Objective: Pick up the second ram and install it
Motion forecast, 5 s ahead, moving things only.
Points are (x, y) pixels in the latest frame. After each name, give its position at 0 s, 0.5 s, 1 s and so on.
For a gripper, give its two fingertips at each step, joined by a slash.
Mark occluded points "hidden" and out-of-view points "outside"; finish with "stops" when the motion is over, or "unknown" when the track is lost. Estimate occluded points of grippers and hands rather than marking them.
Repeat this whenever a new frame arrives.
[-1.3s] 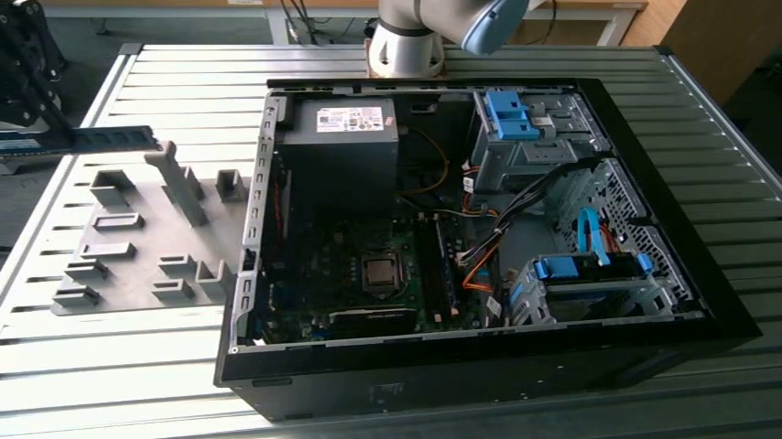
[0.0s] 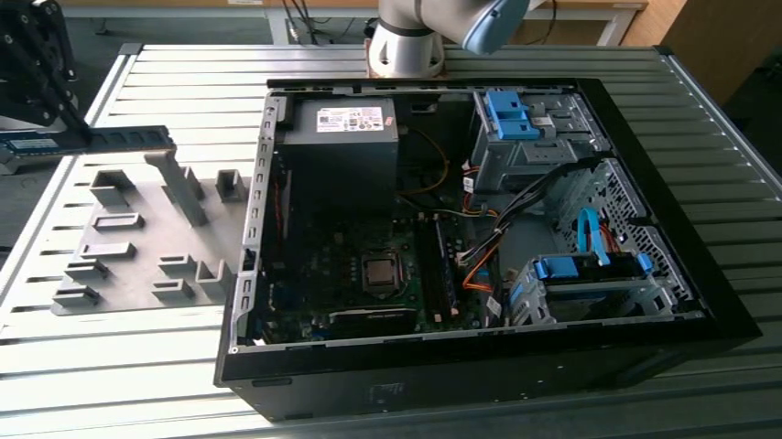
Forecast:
blue RAM stick: (84, 140) (92, 140) (99, 140) (108, 140) (121, 140) (135, 139) (147, 139) (160, 138) (173, 138) (188, 137) (204, 137)
gripper: (80, 163)/(79, 166) (86, 163)/(85, 166) (92, 162)/(91, 166) (102, 162)/(101, 165) (116, 161)/(114, 164) (129, 161)/(128, 164) (143, 160)/(142, 163) (155, 159)/(154, 163) (167, 159)/(166, 162) (177, 158)/(177, 162) (188, 158)/(187, 161)

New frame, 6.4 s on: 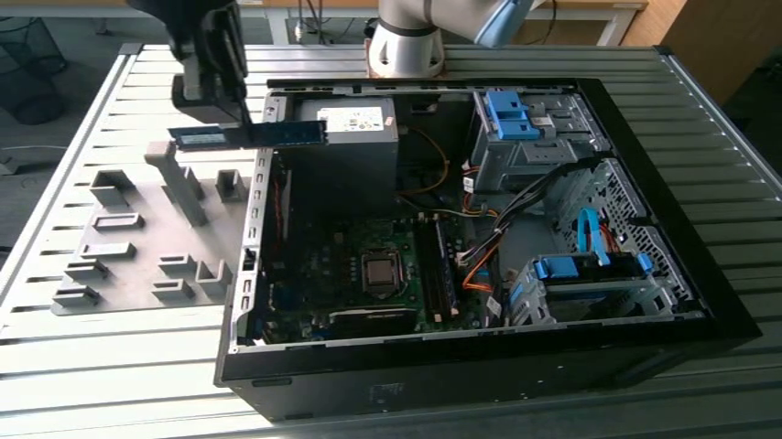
blue RAM stick: (249, 135) (265, 135) (281, 134) (296, 134) (312, 134) (328, 133) (343, 133) (359, 133) (378, 132) (396, 132) (414, 132)
gripper: (240, 155)/(239, 159) (257, 155)/(256, 158) (272, 154)/(271, 157) (286, 153)/(286, 156) (300, 153)/(300, 156) (315, 152)/(315, 155) (333, 151)/(333, 154) (350, 150)/(350, 153) (367, 150)/(367, 153) (385, 149)/(385, 152) (403, 148)/(403, 151)

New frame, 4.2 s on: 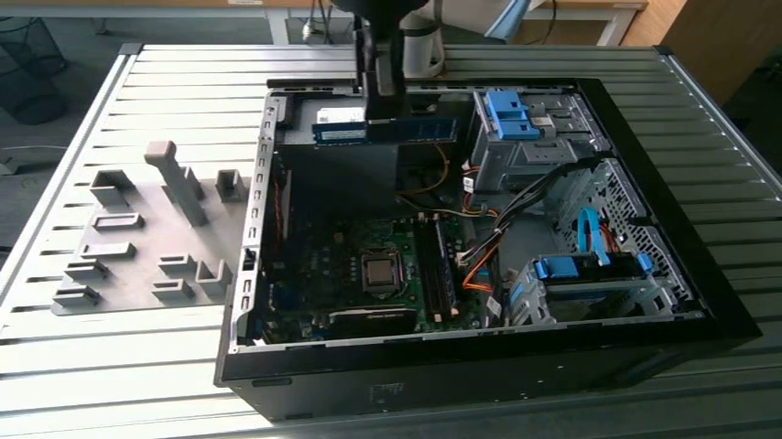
blue RAM stick: (385, 132) (403, 132) (415, 132) stops
gripper: (374, 149)/(374, 152) (392, 148)/(393, 151) (407, 148)/(407, 151) stops

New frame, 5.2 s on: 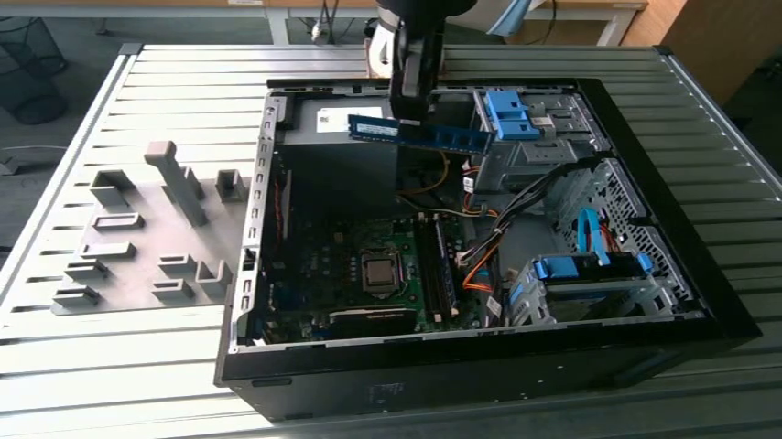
blue RAM stick: (419, 134) (419, 135) (419, 136) (418, 138) (418, 140) (418, 142) (418, 144) (417, 147) (416, 149) stops

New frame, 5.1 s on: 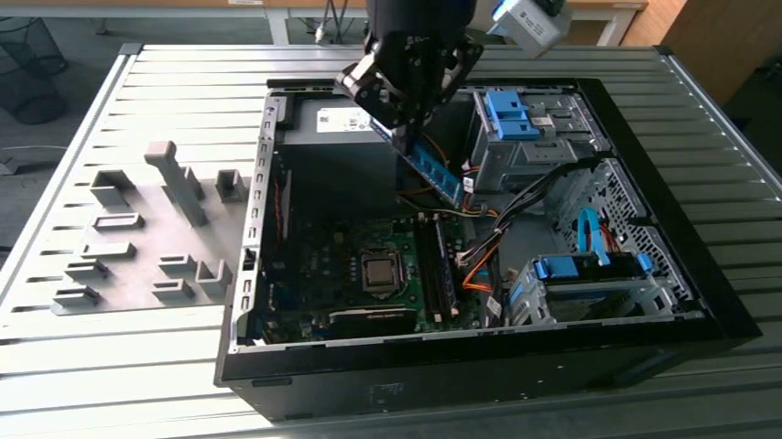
blue RAM stick: (414, 155) (413, 158) (412, 161) (411, 163) (409, 165) (407, 167) (404, 168) (402, 169) (404, 171) (407, 173) (414, 177)
gripper: (405, 162)/(402, 163) (405, 163)/(402, 164) (404, 164)/(401, 165) (404, 165)/(400, 166) (403, 166)/(400, 167) (403, 168)/(399, 168) (402, 169)/(398, 169) (402, 170)/(398, 169) (402, 170)/(398, 170) (408, 172)/(404, 172) (416, 176)/(413, 176)

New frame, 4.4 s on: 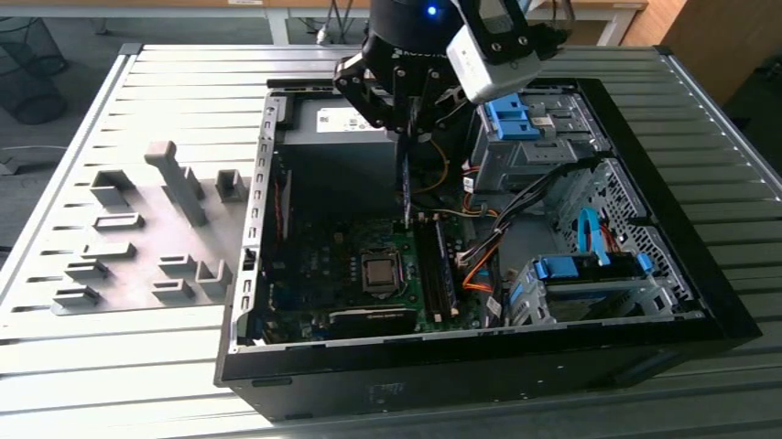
blue RAM stick: (406, 172) (412, 176) (418, 179) (421, 180) (423, 181) (428, 186) (433, 190) (434, 194) (433, 197) stops
gripper: (406, 171)/(402, 171) (416, 175)/(412, 175) (417, 178)/(414, 178) (418, 179)/(414, 179) (419, 179)/(415, 180) (427, 181)/(424, 181) (431, 186)/(428, 187) (432, 189)/(428, 189) stops

